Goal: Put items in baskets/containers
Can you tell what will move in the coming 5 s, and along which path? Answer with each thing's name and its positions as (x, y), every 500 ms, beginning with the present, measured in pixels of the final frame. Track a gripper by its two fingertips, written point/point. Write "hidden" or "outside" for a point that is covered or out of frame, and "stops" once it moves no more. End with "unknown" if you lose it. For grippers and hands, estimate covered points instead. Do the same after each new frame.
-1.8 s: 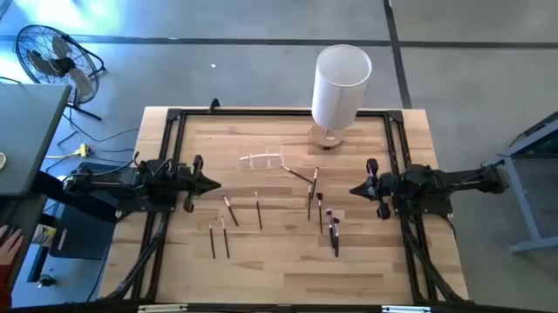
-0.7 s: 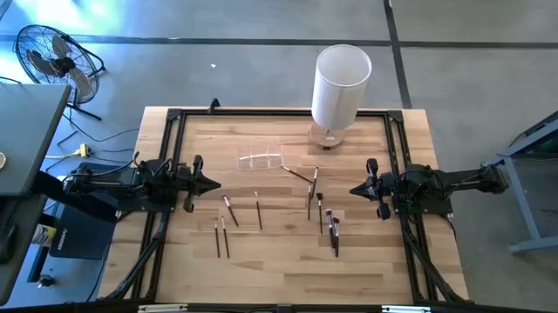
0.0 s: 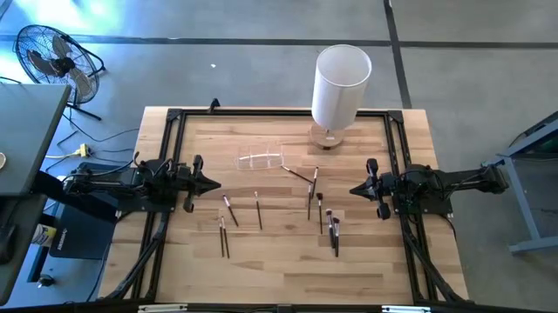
robot's left gripper: (220, 187)/(220, 187) (220, 187)/(220, 187) (220, 173)/(220, 173) (245, 153)/(245, 153) (273, 163)/(273, 163) (259, 184)/(260, 185) (260, 190)/(266, 190) (257, 194)/(263, 194) (256, 190)/(262, 190) (254, 192)/(260, 192) (255, 195)/(261, 195)

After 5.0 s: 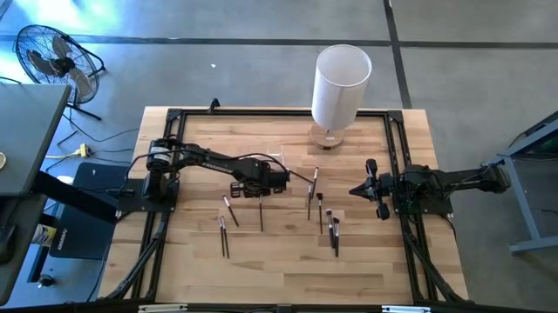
thin black makeup brush: (261, 212) (262, 212) (270, 190) (259, 155) (259, 148) (260, 146) (260, 151) stops
robot's left gripper: (255, 195)/(261, 195) (260, 195)/(260, 195) (269, 174)/(269, 174) (255, 128)/(255, 128) (255, 120)/(255, 120) (258, 125)/(258, 125) (260, 128)/(264, 130) (278, 118)/(284, 123) (299, 171)/(302, 176) (286, 210)/(286, 210) (252, 200)/(252, 200)
robot's right gripper: (350, 192)/(350, 192) (350, 193)/(350, 192) (350, 192)/(350, 192) (349, 193)/(349, 192) (349, 193)/(349, 192) (349, 193)/(349, 192) (349, 193)/(349, 192) (349, 193)/(349, 192) (349, 193)/(349, 192) (349, 189)/(349, 189) (341, 175)/(341, 175)

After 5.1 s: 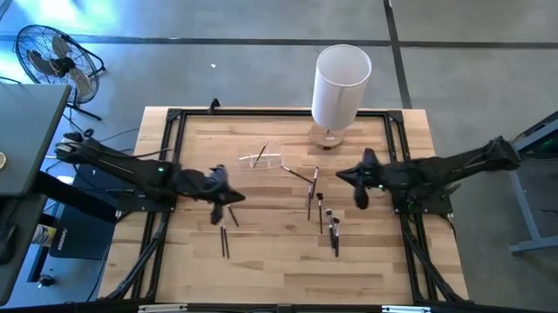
large fluffy makeup brush: (337, 237) (337, 237) (337, 236) (337, 236) (338, 236) (340, 234) (331, 214) (280, 162) (253, 154) (240, 152) (239, 154)
robot's left gripper: (244, 198)/(244, 198) (216, 183)/(216, 183) (212, 183)/(212, 183) (212, 184)/(212, 184) (212, 184)/(212, 184) (212, 185)/(212, 185) (212, 181)/(212, 181) (212, 169)/(212, 169) stops
robot's right gripper: (336, 175)/(336, 175) (336, 192)/(336, 192) (336, 211)/(341, 210) (337, 220)/(344, 218) (337, 216)/(338, 216) (339, 213)/(339, 213) (332, 192)/(332, 192) (273, 142)/(273, 142) (241, 134)/(241, 134) (236, 143)/(236, 143) (243, 137)/(243, 130)

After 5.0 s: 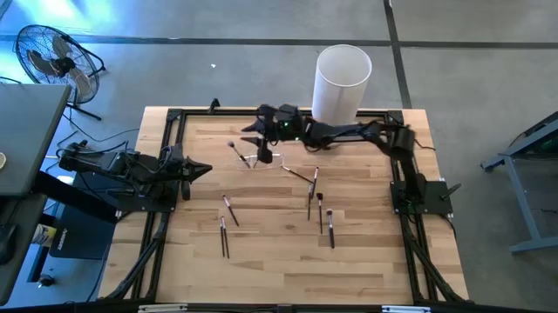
black eyeshadow brush: (230, 210) (230, 210) (230, 210) (230, 210) (230, 210) (231, 210) (231, 210) (232, 205) (262, 200) (285, 156) (282, 139)
robot's left gripper: (212, 167)/(212, 168) (210, 154)/(213, 161) (219, 166)/(225, 170) (219, 193)/(227, 193) (220, 197)/(228, 196) (222, 198)/(230, 196) (223, 196)/(229, 194) (227, 187)/(227, 186) (265, 180)/(265, 180) (288, 142)/(288, 142) (287, 123)/(287, 123)
robot's right gripper: (243, 137)/(243, 130) (288, 156)/(290, 154) (328, 196)/(328, 196) (348, 197)/(348, 197) (353, 199)/(353, 198) (353, 199)/(353, 199) (354, 199)/(354, 199) (354, 200)/(354, 200) (354, 199)/(354, 199) (352, 192)/(352, 192) (349, 182)/(349, 182)

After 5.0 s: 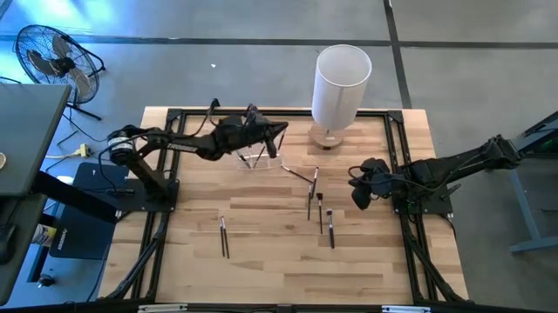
black eyeshadow brush: (282, 139) (276, 141) (277, 148) stops
thin black makeup brush: (310, 202) (310, 202) (310, 202) (310, 202) (310, 202) (310, 202) (310, 202) (310, 202) (309, 202) (302, 203) (291, 195)
slim black brow brush: (320, 212) (320, 212) (320, 212) (320, 212) (320, 212) (320, 212) (320, 212) (320, 212) (320, 212) (316, 207) (307, 204)
thick black makeup brush: (330, 229) (330, 229) (330, 229) (330, 229) (330, 229) (330, 229) (330, 229) (330, 229) (330, 229) (347, 222) (360, 217)
robot's left gripper: (287, 123)/(287, 123) (282, 129)/(282, 129) (281, 128)/(283, 132) (289, 115)/(292, 121) (278, 171)/(278, 171) (270, 205)/(270, 205) (240, 186)/(240, 186) (217, 179)/(217, 179) (214, 180)/(214, 180) (214, 182)/(214, 182) (215, 177)/(215, 177)
robot's right gripper: (349, 182)/(349, 182) (349, 176)/(349, 176) (349, 177)/(349, 177) (347, 177)/(347, 176) (345, 177)/(345, 177) (334, 190)/(334, 190) (324, 184)/(324, 184) (320, 195)/(326, 193) (316, 199)/(323, 196) (314, 197)/(315, 197) (290, 163)/(291, 162)

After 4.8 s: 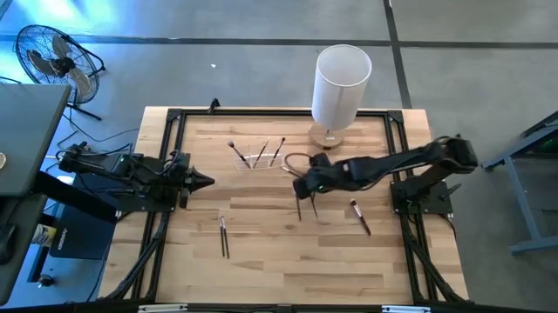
thin black makeup brush: (297, 203) (281, 183) (265, 163) (255, 151) (253, 153) stops
slim black brow brush: (313, 203) (297, 206) (281, 209) (271, 210) (272, 210) (272, 210) (272, 210) (272, 210) (273, 210) (272, 209) (269, 208)
robot's left gripper: (214, 181)/(214, 181) (214, 173)/(214, 173) (214, 173)/(214, 173) (214, 171)/(214, 172) (213, 164)/(215, 170) (226, 168)/(229, 174) (255, 182)/(261, 185) (269, 200)/(276, 199) (267, 193)/(274, 192) stops
robot's right gripper: (304, 180)/(305, 180) (265, 139)/(265, 139) (257, 134)/(257, 133) (255, 140)/(257, 134) (278, 148)/(279, 145) (316, 178)/(316, 178) (343, 193)/(343, 193) (352, 197)/(352, 197) stops

